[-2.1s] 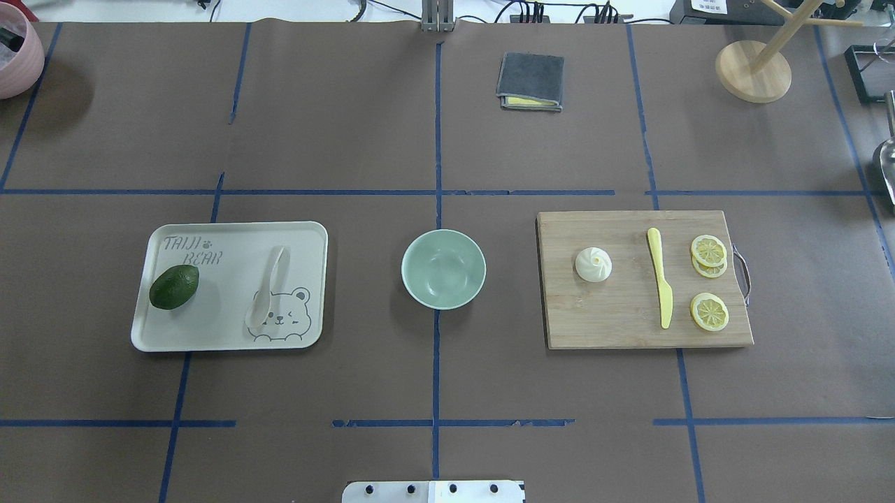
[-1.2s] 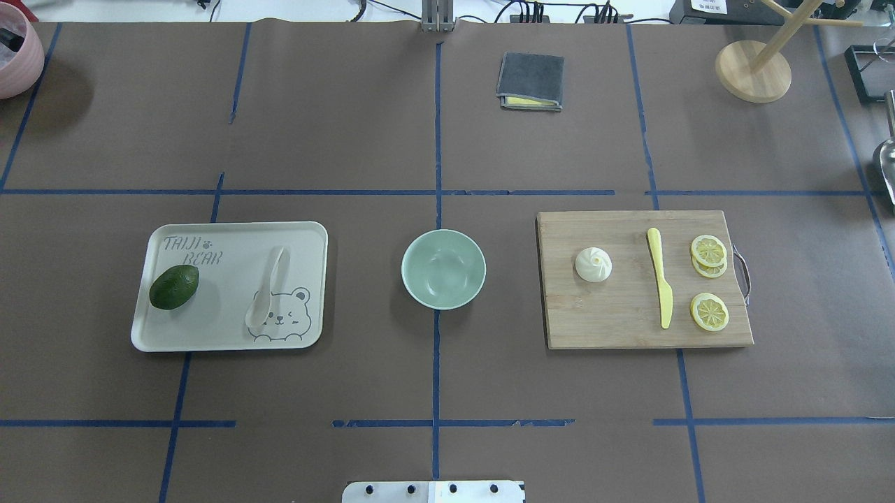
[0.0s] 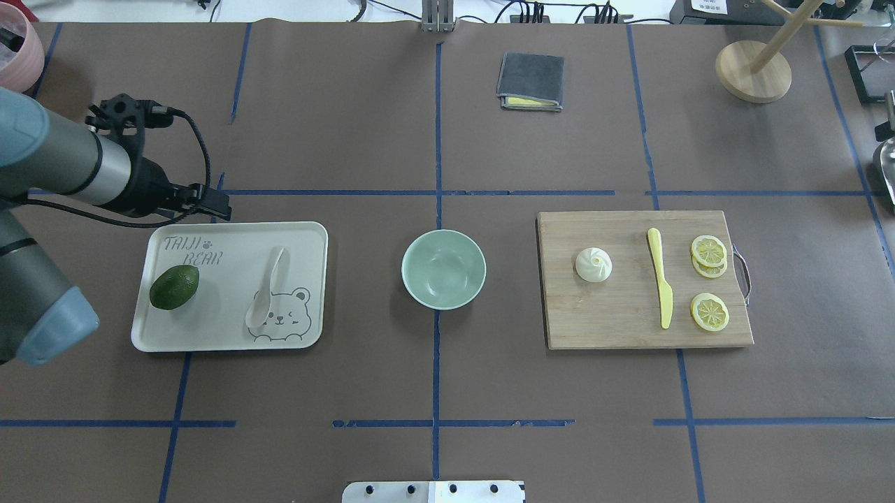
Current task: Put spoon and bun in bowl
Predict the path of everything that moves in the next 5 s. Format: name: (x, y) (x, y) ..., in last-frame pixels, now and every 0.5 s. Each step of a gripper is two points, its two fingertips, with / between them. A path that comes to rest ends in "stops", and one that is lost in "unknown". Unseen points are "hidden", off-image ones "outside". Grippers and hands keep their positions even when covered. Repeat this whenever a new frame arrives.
white ceramic spoon: (266, 292) (266, 292) (266, 292) (266, 292) (266, 292) (266, 292) (288, 276) (338, 249) (386, 234) (400, 235) (407, 240)
robot's left gripper: (175, 212)/(227, 215) (227, 244)/(277, 245) (240, 256)/(284, 258) (251, 265)/(291, 267) (257, 267)/(288, 268) (269, 268)/(278, 268) (272, 249)/(282, 249) (331, 217)/(341, 214) (376, 203)/(384, 199) (386, 205)/(395, 201) (395, 213)/(403, 209)
robot's right gripper: (880, 135)/outside (821, 147)/(872, 158) (758, 161)/(810, 173) (716, 163)/(768, 175) (709, 161)/(761, 174) (708, 162)/(760, 174) (683, 174)/(735, 186) (612, 204)/(665, 212) (571, 248)/(623, 251) (574, 261)/(623, 262) (584, 265)/(610, 265)

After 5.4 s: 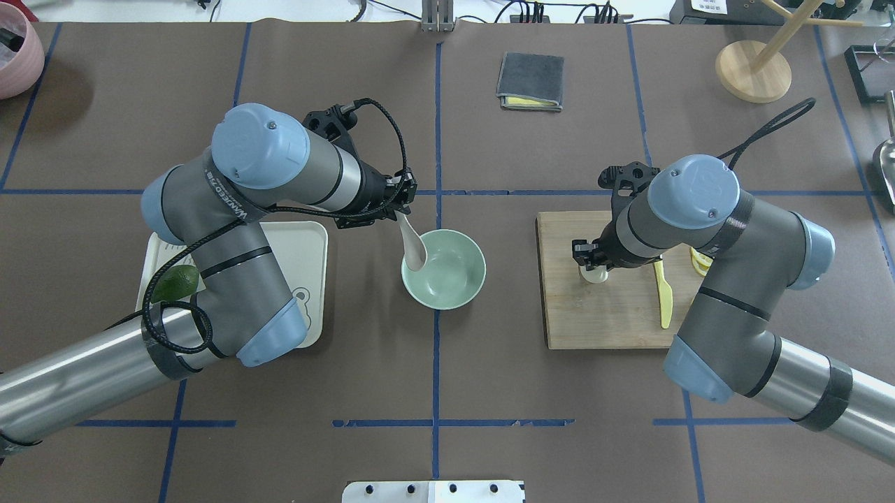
white ceramic spoon: (413, 243) (445, 248) (446, 261) stops
white steamed bun: (594, 267) (599, 256) (597, 249) (559, 233) (506, 240) (453, 248) (428, 259) (423, 273) (427, 277) stops
robot's left gripper: (412, 214)/(420, 209) (428, 220)/(437, 215) (414, 231)/(445, 213) (370, 226)/(421, 206) (278, 173)/(336, 167) (163, 127)/(225, 131) (63, 99)/(127, 118) (20, 89)/(85, 113) outside/(31, 114) outside outside
robot's right gripper: (591, 263)/(601, 263) (596, 254)/(604, 254) (595, 248)/(600, 248) (554, 228)/(559, 228) (481, 228)/(487, 228) (444, 250)/(451, 250) (419, 248)/(459, 249) (410, 245)/(465, 247) (436, 231)/(492, 233) (518, 205)/(576, 201) (641, 179)/(698, 169)

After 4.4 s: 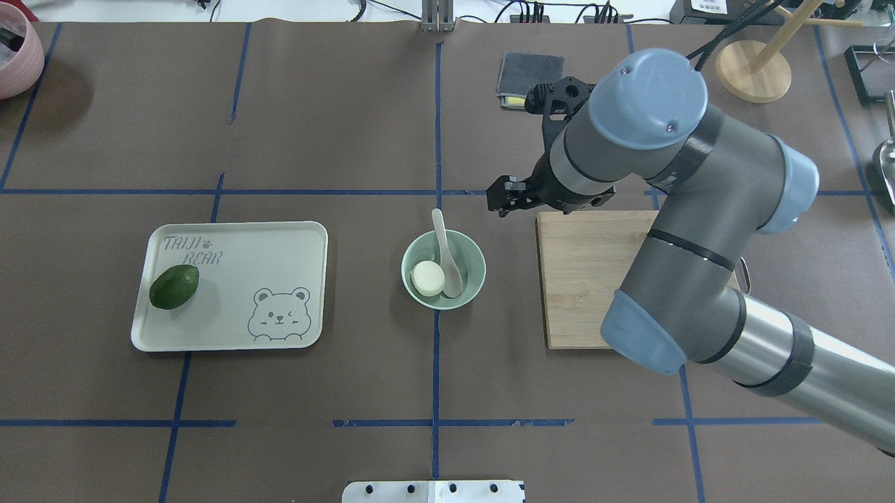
robot's right gripper: (502, 211)/(560, 208) (620, 181)/(677, 171) (752, 175)/(809, 162) outside outside outside outside outside stops

